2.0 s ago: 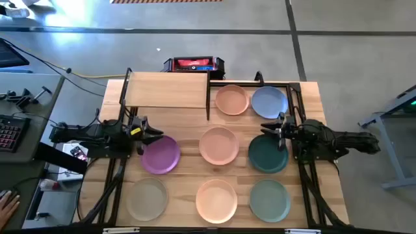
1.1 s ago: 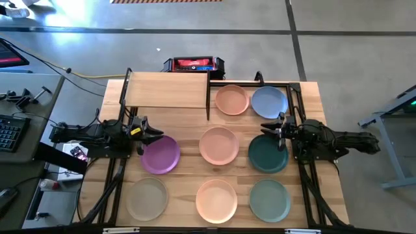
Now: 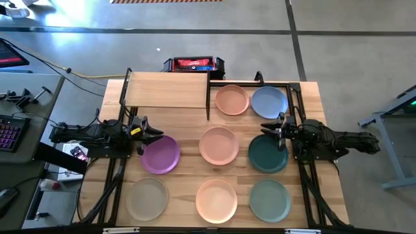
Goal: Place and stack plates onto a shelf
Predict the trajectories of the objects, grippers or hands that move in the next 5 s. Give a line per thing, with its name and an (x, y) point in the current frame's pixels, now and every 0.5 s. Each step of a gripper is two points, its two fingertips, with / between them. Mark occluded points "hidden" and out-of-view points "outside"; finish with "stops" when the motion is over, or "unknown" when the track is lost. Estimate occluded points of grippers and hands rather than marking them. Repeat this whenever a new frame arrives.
robot's left gripper: (164, 134)/(163, 137) (164, 134)/(163, 137) (163, 129)/(163, 132) (158, 117)/(157, 119) (147, 106)/(146, 108) (139, 93)/(139, 96) (130, 73)/(133, 76) (132, 73)/(136, 76) (148, 80)/(151, 83) (158, 83)/(161, 86) (168, 86)/(170, 89)
robot's right gripper: (261, 130)/(261, 126) (261, 130)/(261, 126) (261, 130)/(261, 126) (261, 130)/(261, 126) (263, 123)/(264, 119) (287, 103)/(288, 98) (274, 86)/(277, 82) (260, 88)/(264, 84) (253, 98)/(257, 95) (251, 105)/(255, 102) (253, 108)/(256, 106)

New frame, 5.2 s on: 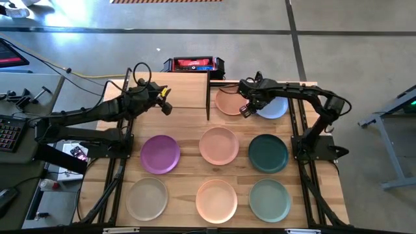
blue plate: (270, 102) (270, 102) (270, 102) (270, 102) (271, 103) (264, 99) (258, 85) (229, 51) (204, 46) (192, 63) (181, 78)
robot's left gripper: (168, 87)/(171, 89) (168, 87)/(171, 89) (168, 87)/(171, 89) (168, 87)/(171, 89) (168, 87)/(171, 89) (168, 87)/(171, 89) (168, 87)/(171, 89) (167, 86)/(170, 87) (160, 78)/(162, 80) stops
robot's right gripper: (253, 110)/(257, 107) (254, 114)/(257, 111) (255, 112)/(258, 110) (258, 115)/(260, 114) (259, 114)/(259, 114) (254, 110)/(254, 110) (246, 96)/(246, 96) (220, 69)/(220, 69) (201, 64)/(201, 64) (190, 80)/(190, 80) (193, 97)/(193, 97)

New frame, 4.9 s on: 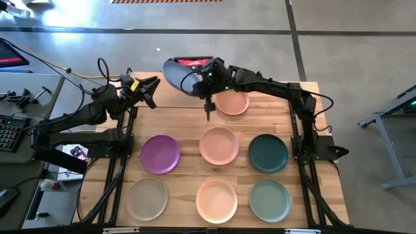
blue plate: (181, 78) (182, 81) (183, 84) (183, 87) (183, 88) stops
robot's right gripper: (192, 95)/(192, 95) (195, 102)/(195, 102) (197, 102)/(197, 102) (198, 102)/(198, 102) (199, 101)/(199, 101) (199, 101)/(199, 101) (200, 102)/(200, 101) (202, 104)/(201, 102) (203, 104)/(201, 102) (202, 103)/(200, 101) (203, 99)/(202, 96)

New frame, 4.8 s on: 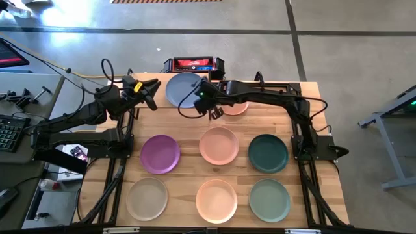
robot's left gripper: (159, 80)/(161, 82) (161, 93)/(163, 95) (158, 118)/(160, 119) (155, 127)/(157, 129) (152, 134)/(154, 136) (148, 152)/(150, 154) (156, 166)/(157, 169) (163, 174)/(164, 178) (164, 171)/(166, 175) stops
robot's right gripper: (202, 100)/(201, 98) (204, 98)/(203, 95) (207, 102)/(207, 100) (207, 117)/(207, 114) (214, 125)/(215, 122) (215, 129)/(215, 126) (215, 130)/(216, 127) (214, 136)/(215, 133) stops

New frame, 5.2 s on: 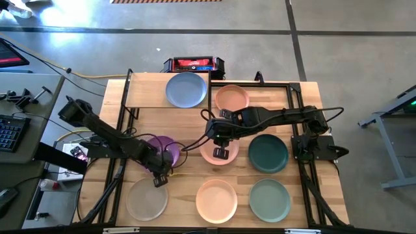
purple plate: (160, 154) (167, 151) (173, 129) (177, 113) (181, 97) (185, 81) (186, 83) (186, 85) (187, 89) stops
robot's left gripper: (164, 173)/(164, 173) (167, 167)/(167, 167) (172, 147)/(172, 147) (176, 120)/(176, 120) (182, 102)/(182, 102) (186, 102)/(186, 102) (186, 104)/(186, 104) (185, 102)/(185, 103) (184, 102)/(184, 105) (185, 104)/(186, 106) (181, 113)/(182, 115)
robot's right gripper: (214, 139)/(214, 136) (214, 139)/(214, 136) (215, 132)/(215, 129) (218, 118)/(219, 115) (225, 105)/(226, 102) (228, 102)/(228, 99) (228, 102)/(228, 99) (227, 102)/(228, 100) (227, 102)/(228, 100) (235, 114)/(236, 112) (234, 138)/(235, 136)

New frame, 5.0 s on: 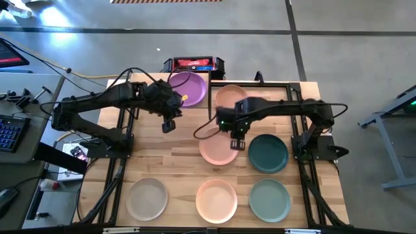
pink plate: (219, 146) (219, 146) (219, 146) (219, 146) (219, 146) (219, 146) (219, 145) (219, 143) (216, 136) (207, 121) (201, 107)
robot's left gripper: (181, 113)/(182, 115) (178, 126)/(178, 128) (178, 129)/(178, 131) (178, 129)/(178, 131) (178, 128)/(178, 130) (178, 128)/(178, 130) (178, 128)/(178, 130) (178, 128)/(178, 130) (177, 128)/(178, 130) (166, 129)/(167, 131) (157, 129)/(158, 131)
robot's right gripper: (234, 138)/(235, 136) (235, 155)/(234, 153) (233, 161)/(232, 159) (229, 163)/(228, 161) (230, 165)/(228, 162) (229, 165)/(227, 163) (228, 161)/(227, 159) (228, 160)/(228, 159) (227, 155)/(227, 155) (222, 149)/(222, 149) (209, 115)/(209, 115)

